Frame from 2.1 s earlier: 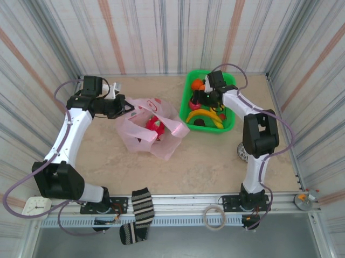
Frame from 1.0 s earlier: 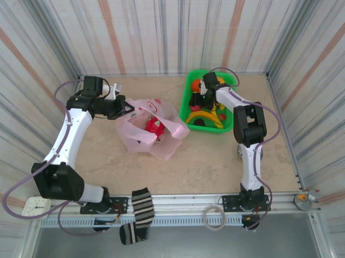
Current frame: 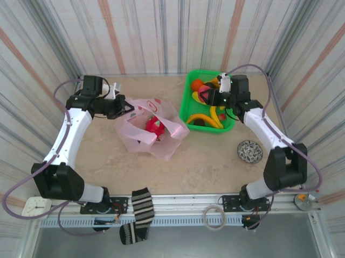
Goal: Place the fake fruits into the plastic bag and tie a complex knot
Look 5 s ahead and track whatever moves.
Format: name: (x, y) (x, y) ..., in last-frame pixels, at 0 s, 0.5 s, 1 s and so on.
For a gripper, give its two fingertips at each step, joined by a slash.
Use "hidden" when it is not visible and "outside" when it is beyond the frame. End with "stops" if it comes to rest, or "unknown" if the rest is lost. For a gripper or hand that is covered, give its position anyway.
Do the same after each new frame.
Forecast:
round pink-red fruit: (205, 94) (198, 110) (178, 136) (167, 140) (157, 133) (146, 128) (144, 133) (142, 139) stops
robot's right gripper: (200, 94)/(209, 95) (194, 114)/(201, 107) (174, 145)/(178, 135) (163, 146)/(170, 137) (152, 139)/(160, 130) (140, 131)/(148, 122) (137, 134)/(149, 121) (145, 134)/(157, 122) (158, 147)/(170, 132) (156, 162)/(161, 144) (169, 135)/(177, 116)

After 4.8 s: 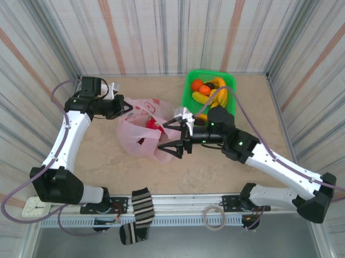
small orange fruit: (204, 90) (204, 90) (204, 90) (204, 90) (204, 90) (204, 91) hidden (197, 105) (190, 134) (174, 163) (161, 147)
robot's right gripper: (159, 147)/(164, 127) (187, 113)/(202, 103) (194, 94)/(211, 92) (196, 90)/(212, 87) (197, 92)/(210, 90) (198, 93)/(207, 91) (200, 93)/(209, 91) (196, 99)/(206, 96) (190, 137)/(200, 132) (170, 168)/(176, 160) (156, 150)/(164, 142)

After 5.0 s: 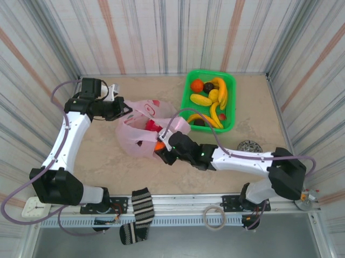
robot's right gripper: (156, 152)/(164, 144) (152, 141)/(161, 134) (154, 142)/(166, 133) (155, 141)/(167, 131) (160, 163)/(170, 150) (178, 148)/(190, 137) (197, 114)/(213, 116) (194, 119)/(207, 121) (193, 120)/(207, 122) (193, 124)/(204, 125) (196, 120)/(205, 120)

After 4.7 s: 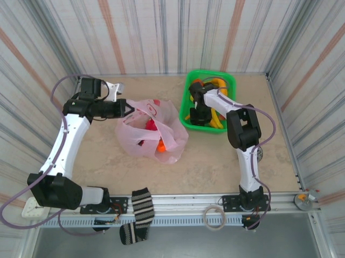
dark brown round fruit: (199, 122) (202, 115) (201, 134) (179, 162) (172, 159) (169, 149) (165, 139) stops
robot's right gripper: (193, 123)/(203, 123) (198, 115)/(208, 115) (196, 132)/(205, 129) (175, 170)/(181, 163) (158, 156)/(165, 148) (154, 135)/(163, 128) (156, 132)/(167, 125) (158, 132)/(171, 124) (172, 165)/(180, 147) (195, 144)/(205, 125) (189, 126)/(191, 113)

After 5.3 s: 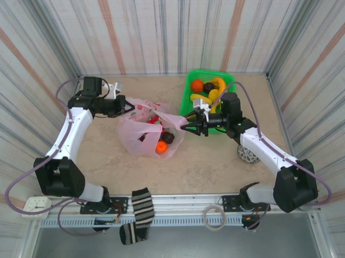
pink plastic bag: (151, 128) (151, 130) (152, 129) (153, 129) (154, 125) (154, 121) (156, 118) (164, 124) (172, 129) stops
round pink-red fruit: (142, 139) (143, 141) hidden hidden hidden hidden (142, 136) (155, 147) (168, 157) (171, 159) (171, 160)
small orange fruit: (161, 147) (161, 147) hidden hidden hidden hidden (159, 139) (163, 138) (168, 136) stops
robot's left gripper: (134, 108)/(134, 108) (126, 105)/(131, 103) (140, 109)/(149, 118) (158, 137)/(165, 155) (161, 139)/(161, 139) (136, 112)/(136, 112) (113, 74)/(113, 74) (139, 96)/(139, 96) (145, 89)/(145, 89) (147, 91)/(147, 91) (147, 93)/(147, 93)
robot's right gripper: (181, 127)/(182, 119) (179, 120)/(179, 120) (181, 115)/(181, 115) (181, 115)/(181, 115) (182, 115)/(182, 115) (186, 104)/(186, 104) (206, 75)/(206, 75) (218, 86)/(218, 86) (224, 87)/(228, 86) (202, 106)/(209, 93) (159, 109)/(159, 91)

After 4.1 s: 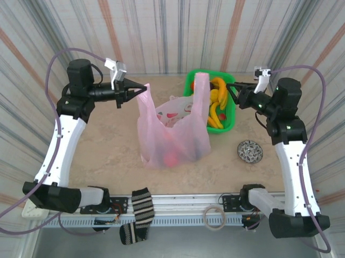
robot's left gripper: (145, 89)/(145, 89) (147, 91)/(147, 91) (147, 93)/(147, 93) (147, 93)/(147, 93) (133, 89)/(139, 104) (142, 100)/(150, 112) (153, 108)/(156, 113) (160, 115)/(160, 115) (162, 121)/(162, 121) stops
robot's right gripper: (227, 86)/(234, 85) (185, 115)/(190, 98) (155, 110)/(154, 92) (143, 107)/(143, 103) (143, 100)/(143, 100) (142, 99)/(142, 99) (144, 94)/(144, 94) (152, 98)/(156, 90) (154, 118)/(156, 102) (149, 115)/(149, 113) (148, 102)/(149, 100)

